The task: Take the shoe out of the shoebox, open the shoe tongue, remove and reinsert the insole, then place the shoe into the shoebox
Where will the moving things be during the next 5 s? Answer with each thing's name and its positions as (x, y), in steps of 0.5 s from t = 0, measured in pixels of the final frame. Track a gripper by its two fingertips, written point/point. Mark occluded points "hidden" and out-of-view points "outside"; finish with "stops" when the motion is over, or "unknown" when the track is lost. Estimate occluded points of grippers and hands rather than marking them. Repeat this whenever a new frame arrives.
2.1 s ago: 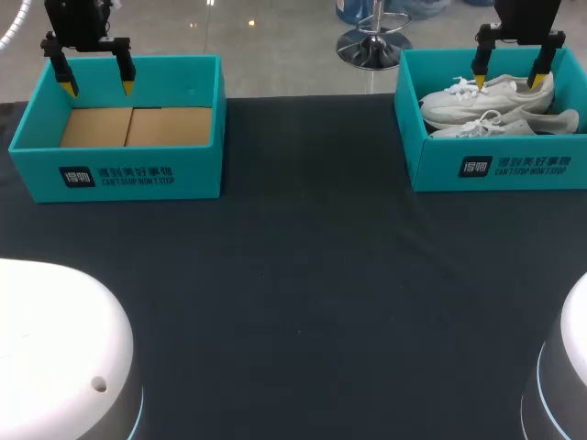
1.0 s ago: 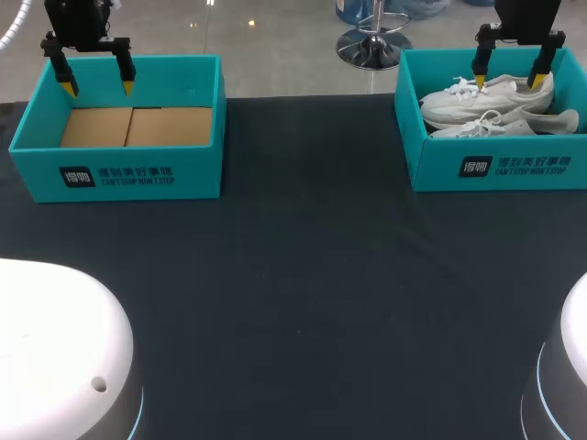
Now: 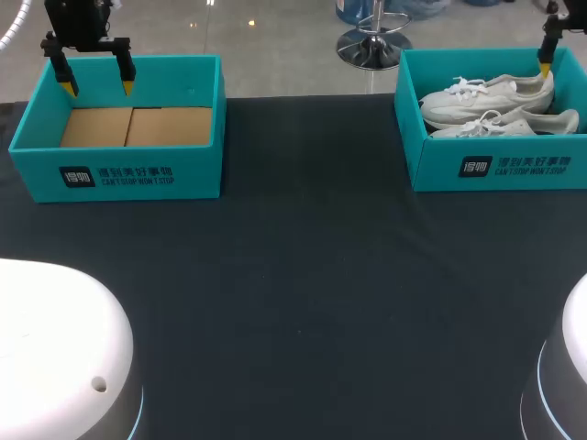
white sneaker: (504, 133) (504, 133) (504, 133) (504, 133) (504, 133) (504, 133) (504, 133) (504, 133) (499, 132) (503, 113) (511, 79)
robot's right gripper: (545, 76)/outside (545, 76)/outside (547, 77)/outside (546, 105)/outside (543, 117)/outside (545, 118)/outside (540, 129)/(582, 129) (544, 131)/(578, 131) (561, 129)/(566, 129) (576, 108)/(580, 107) outside

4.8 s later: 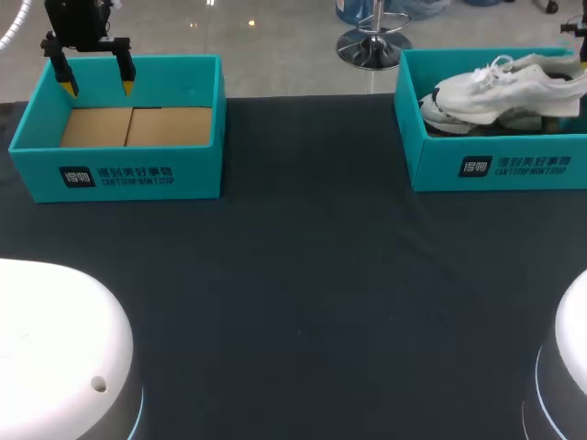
white sneaker: (510, 89) (514, 64) (508, 60) (488, 73) (451, 120) (423, 168) (395, 187) (360, 210) (328, 245) (315, 263) (312, 272)
robot's right gripper: outside outside outside (573, 43)/(578, 43) (528, 111)/(534, 111) (522, 142)/(528, 142) (510, 148)/(515, 148) (454, 194)/(459, 194) (416, 228)/(420, 228) (397, 247)/(401, 247) (384, 258)/(397, 259)

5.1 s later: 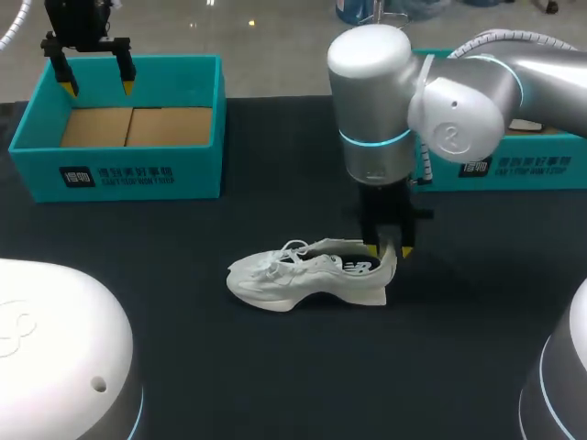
robot's right gripper: (380, 255)/(401, 256) (378, 230)/(428, 220) (397, 237)/(437, 214) (400, 239)/(436, 214) (409, 266)/(420, 225) (419, 270)/(420, 227) (422, 277)/(418, 234) (437, 279)/(425, 233) (440, 280)/(431, 234) stops

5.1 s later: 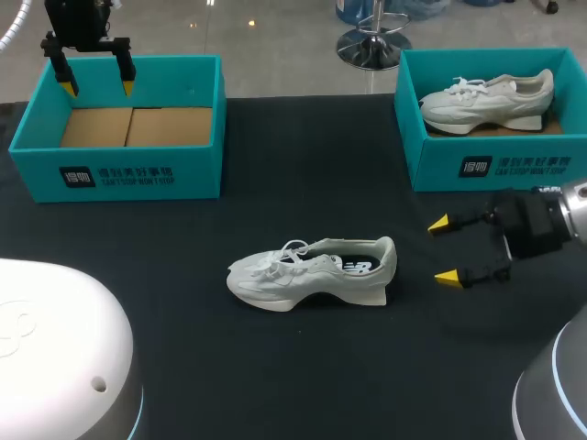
robot's left gripper: (78, 94)/(125, 94) (78, 94)/(125, 94) (78, 94)/(125, 94) (78, 94)/(125, 94) (78, 94)/(125, 94) (78, 94)/(125, 94) (78, 94)/(125, 94) (78, 94)/(125, 94) (78, 94)/(125, 94) (107, 110)/(155, 107) (146, 150)/(197, 144)
robot's right gripper: (436, 279)/(431, 237) (432, 285)/(428, 242) (408, 291)/(405, 249) (401, 289)/(399, 248) (390, 294)/(388, 254) (374, 299)/(372, 259) (368, 300)/(366, 261) stops

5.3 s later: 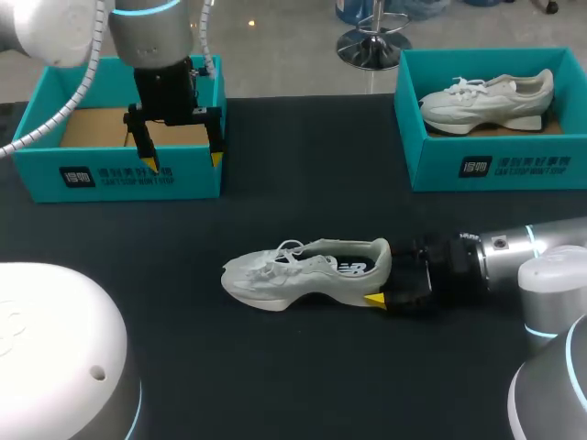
robot's left gripper: (159, 168)/(211, 164) (157, 171)/(209, 167) (225, 202)/(276, 205) (267, 224)/(316, 234) (289, 241)/(337, 253) (292, 253)/(337, 265) (295, 257)/(327, 267) (304, 250)/(305, 251) (284, 240)/(292, 243) (281, 244)/(297, 248) (281, 241)/(284, 241)

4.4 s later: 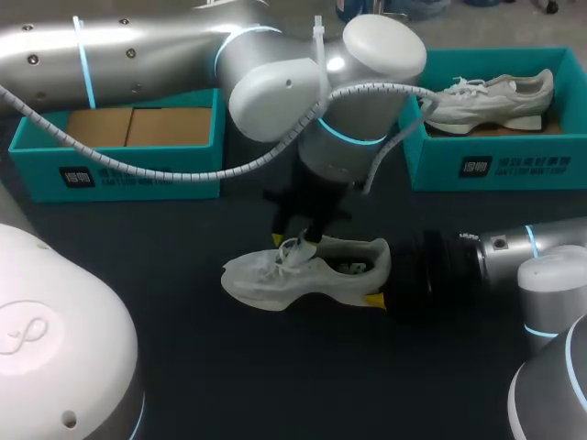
robot's left gripper: (277, 242)/(300, 248) (284, 242)/(286, 243) (258, 246)/(261, 247) (250, 251)/(257, 252) (249, 243)/(259, 244) (236, 203)/(273, 223) (243, 187)/(263, 226) (279, 207)/(284, 242) (313, 242)/(313, 243) (323, 252)/(323, 252) (325, 256)/(325, 257)

